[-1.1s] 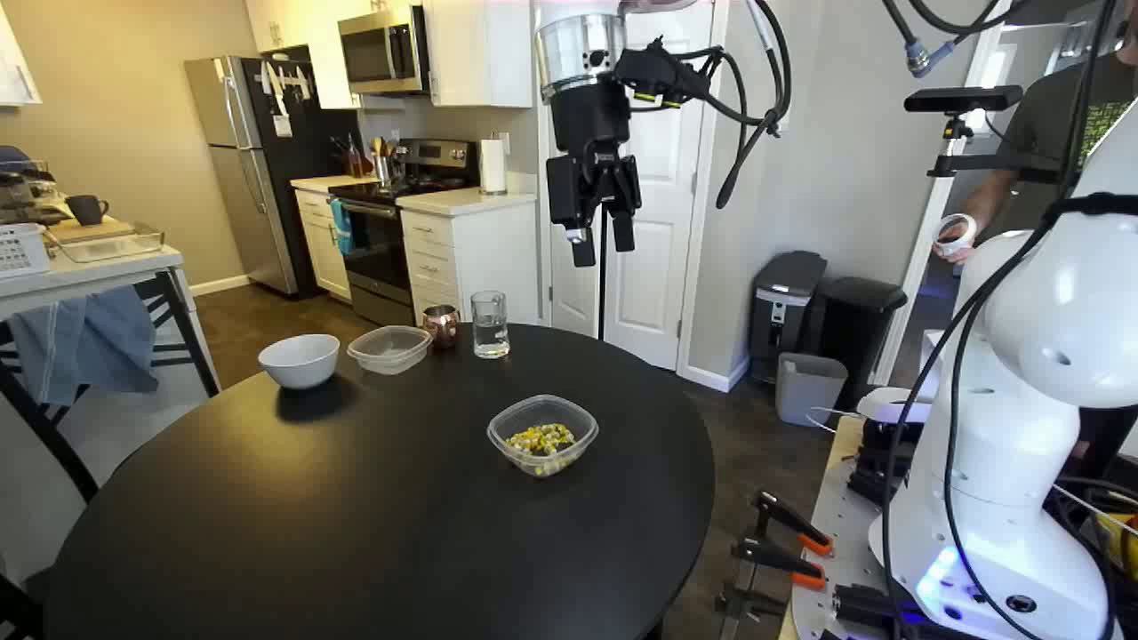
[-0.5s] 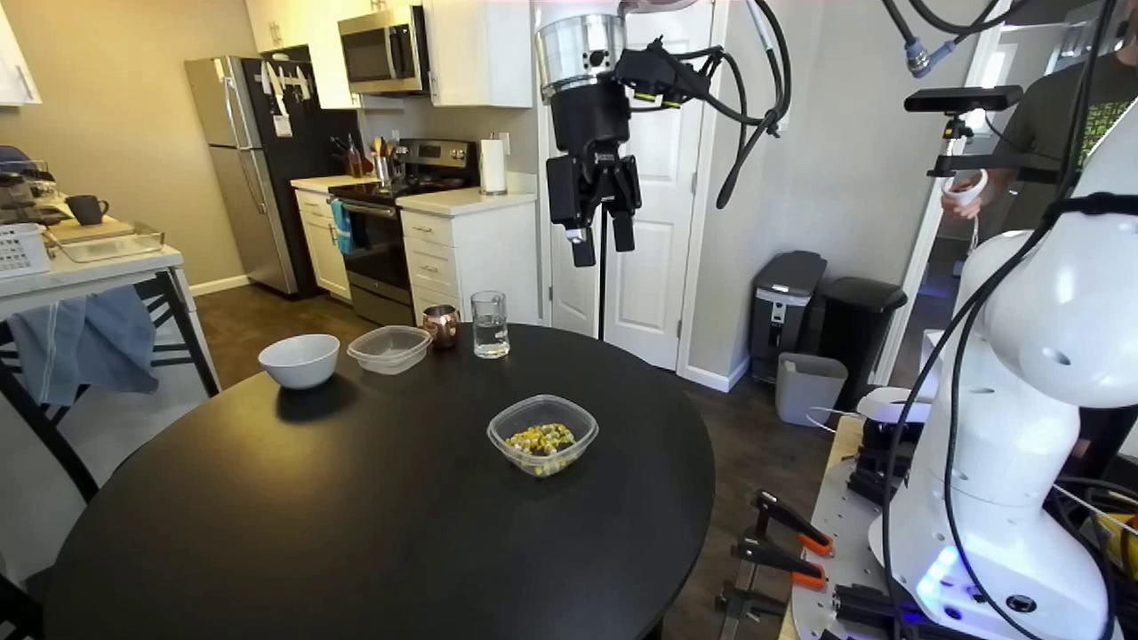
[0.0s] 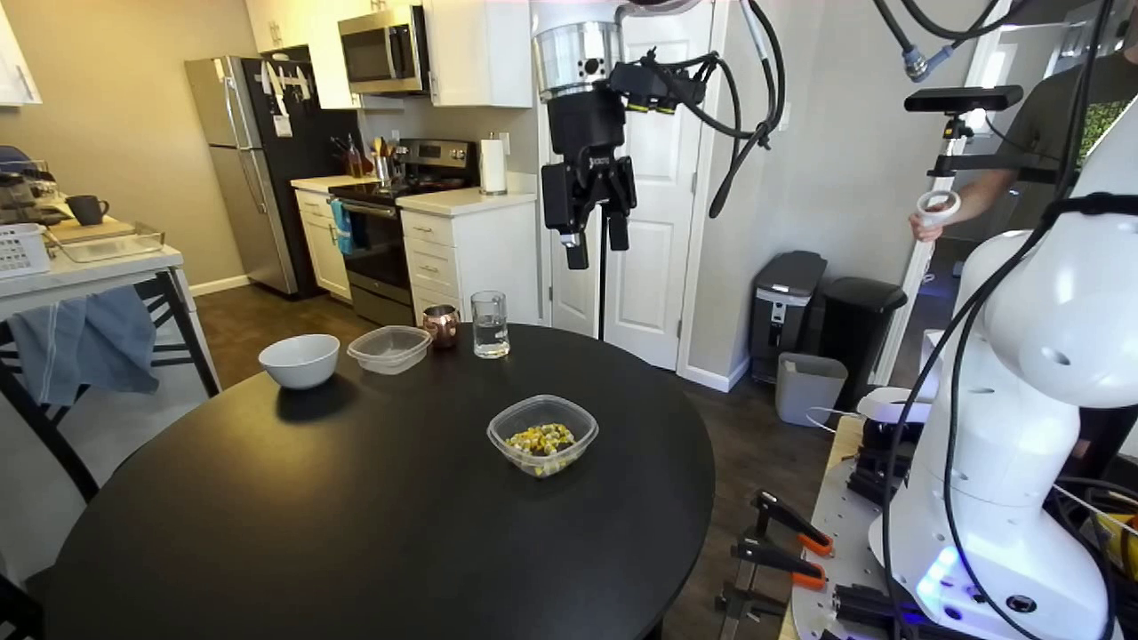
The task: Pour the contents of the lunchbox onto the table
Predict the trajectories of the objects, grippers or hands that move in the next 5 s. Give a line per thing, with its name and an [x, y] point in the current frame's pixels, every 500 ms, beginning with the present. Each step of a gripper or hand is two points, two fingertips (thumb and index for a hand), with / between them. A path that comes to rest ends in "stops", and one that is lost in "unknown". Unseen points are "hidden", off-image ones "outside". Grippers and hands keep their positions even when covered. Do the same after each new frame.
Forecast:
clear plastic lunchbox: [542, 436] [542, 436] [542, 436] [542, 436] [542, 436] [542, 436] [544, 436] [530, 411] [516, 387] [505, 364] [508, 346]
yellow wrapped candies: [541, 441] [541, 441] [541, 441] [541, 441] [541, 441] [541, 441] [541, 441] [527, 417] [514, 394] [503, 371] [505, 351]
white VR controller: [935, 212] [911, 251] [889, 270] [875, 290] [864, 311] [870, 313] [875, 309] [891, 287] [907, 265] [905, 245] [836, 234]
human hand: [932, 208]/[914, 224] [909, 248]/[892, 265] [887, 268]/[872, 284] [873, 288]/[855, 301] [864, 308]/[845, 322] [870, 309]/[850, 325] [873, 308]/[855, 322] [886, 286]/[868, 301] [900, 264]/[881, 281] [897, 244]/[878, 262] [832, 231]/[814, 246]
gripper: [619, 251]/[580, 268] [602, 345]/[560, 373] [613, 374]/[574, 407] [610, 394]/[574, 427] [551, 391]/[510, 420] [535, 427]/[494, 457] [525, 436]/[499, 456] [515, 448]/[509, 453] [500, 424]/[496, 426] [457, 353]/[453, 354] [464, 333]/[460, 333]

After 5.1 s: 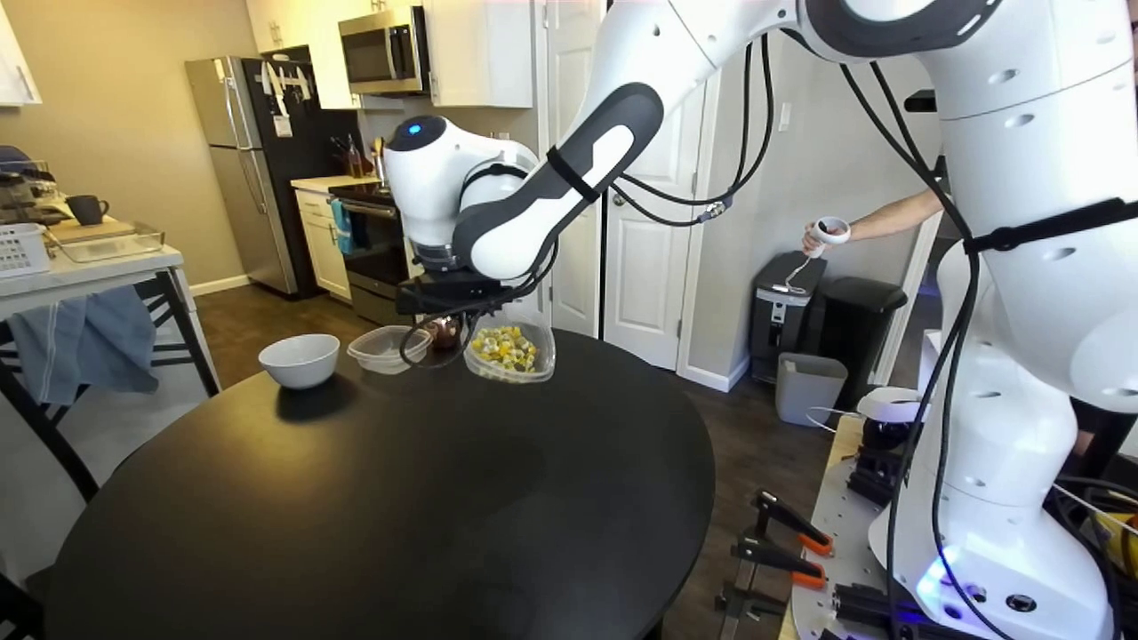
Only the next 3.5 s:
clear plastic lunchbox: [509, 343] [527, 313] [527, 313] [525, 314] [506, 304] [480, 297] [469, 285] [462, 272]
yellow wrapped candies: [505, 348] [527, 318] [529, 320] [529, 323] [512, 314] [495, 364] [495, 393] [498, 400]
gripper: [471, 325]/[467, 325] [497, 293]/[494, 293] [496, 297]/[492, 297] [497, 298]/[493, 298] [483, 281]/[480, 280] [446, 265]/[443, 264] [440, 256]/[437, 254] [426, 258]/[423, 256]

